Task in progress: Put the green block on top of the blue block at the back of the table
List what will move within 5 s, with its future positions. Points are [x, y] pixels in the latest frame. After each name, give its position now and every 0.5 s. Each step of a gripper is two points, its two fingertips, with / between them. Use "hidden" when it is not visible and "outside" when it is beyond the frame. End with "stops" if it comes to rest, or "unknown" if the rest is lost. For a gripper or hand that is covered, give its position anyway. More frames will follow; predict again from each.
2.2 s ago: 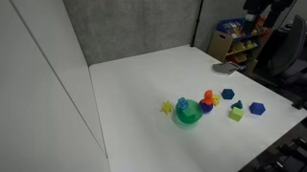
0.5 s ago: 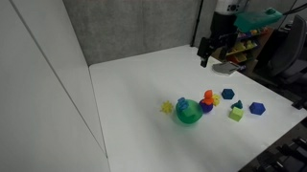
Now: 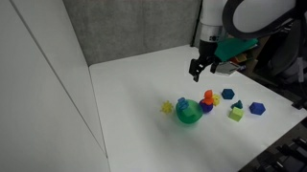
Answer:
gripper: [213, 72]/[198, 80] [204, 81]/[190, 87] [203, 90]/[189, 96] [202, 98]/[189, 103] [203, 99]/[189, 104] [204, 104]/[190, 110] [203, 107]/[190, 113] [202, 110]/[188, 115] [198, 110]/[185, 114] stops

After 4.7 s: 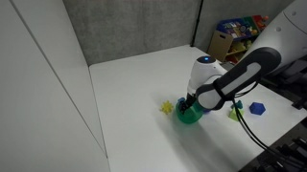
green block: [189, 113] [189, 113] [189, 111] [189, 108] [189, 103] [191, 97] [192, 90] [195, 83] [204, 81] [213, 80] [224, 80]
translucent green bowl: [189, 112] [189, 112] [189, 111] [186, 108] [186, 106] [193, 108] [197, 103] [213, 116] [210, 119] [206, 122] [202, 117]
light blue toy figure: [182, 104] [182, 104] [182, 103] [180, 102] [179, 101] hidden hidden [204, 120] [206, 124] [207, 127] [209, 121]
orange toy: hidden hidden hidden hidden hidden [208, 97] [209, 97] [202, 97] stops
gripper: [196, 109]/[183, 113] [197, 110]/[184, 114] [193, 110]/[185, 113] [192, 108]/[185, 111] [193, 102]/[185, 104] [196, 95]/[188, 98] [198, 86]/[189, 89] [200, 79]/[191, 81] [205, 76]/[196, 78] [217, 75]/[208, 76] [230, 77]/[221, 78]

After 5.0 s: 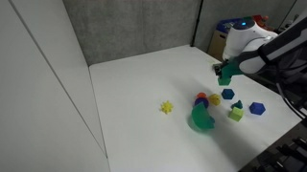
green block: [224, 80] [232, 83] [234, 86] [234, 86] [232, 86] [228, 87] stops
translucent green bowl: [202, 117] [205, 122] [204, 121] [207, 121] [206, 118] [205, 121] stops
light blue toy figure: [209, 121] hidden hidden [198, 120] [197, 121] [199, 126] [203, 127] [203, 127] [206, 126] [208, 126] [210, 126]
gripper: [230, 77]/[221, 78] [238, 80]/[229, 80] [241, 84]/[232, 83] [239, 85]/[230, 84] [237, 84]/[228, 83] [239, 84]/[225, 82] [232, 83]/[218, 82] [224, 85]/[210, 85] [224, 85]/[209, 87] [226, 86]/[211, 89] [231, 84]/[215, 88]

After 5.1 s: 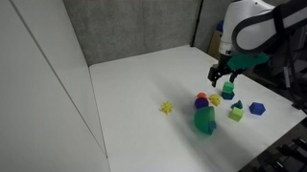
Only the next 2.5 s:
gripper: [231, 82]/[215, 86] [230, 75]/[215, 79] [237, 66]/[221, 70] [243, 55]/[226, 58] [244, 54]/[227, 57] unknown

